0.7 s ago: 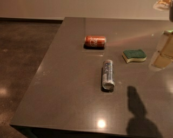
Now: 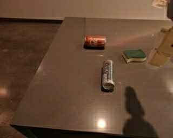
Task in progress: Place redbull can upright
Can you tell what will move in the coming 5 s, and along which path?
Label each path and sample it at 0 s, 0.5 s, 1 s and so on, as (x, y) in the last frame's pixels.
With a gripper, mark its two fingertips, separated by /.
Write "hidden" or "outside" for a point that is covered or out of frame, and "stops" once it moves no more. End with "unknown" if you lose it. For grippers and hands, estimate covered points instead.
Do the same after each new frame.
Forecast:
robot gripper with tan fingers: (150, 66)/(154, 4) (130, 64)/(146, 11) (117, 64)/(142, 20) (108, 65)/(141, 30) (104, 66)/(140, 40) (101, 68)/(139, 48) (99, 69)/(136, 54) (96, 70)/(132, 59) (97, 71)/(128, 63) (100, 72)/(122, 66) (103, 70)/(117, 66)

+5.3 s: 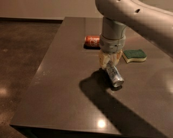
silver and blue Red Bull can: (113, 73) (110, 70) (106, 67) (99, 62) (91, 58) (88, 55) (85, 54) (84, 53) (84, 54) (85, 56) (86, 56)
robot gripper with tan fingers: (103, 68)/(115, 65) (101, 66)/(110, 62) (96, 64)/(104, 58) (90, 60)/(96, 54) (83, 56)/(90, 49) (81, 52)/(88, 46) (79, 51)/(86, 44) (79, 51)/(86, 44) (80, 53)/(87, 45) (81, 56)/(87, 47) (82, 56)/(88, 47)

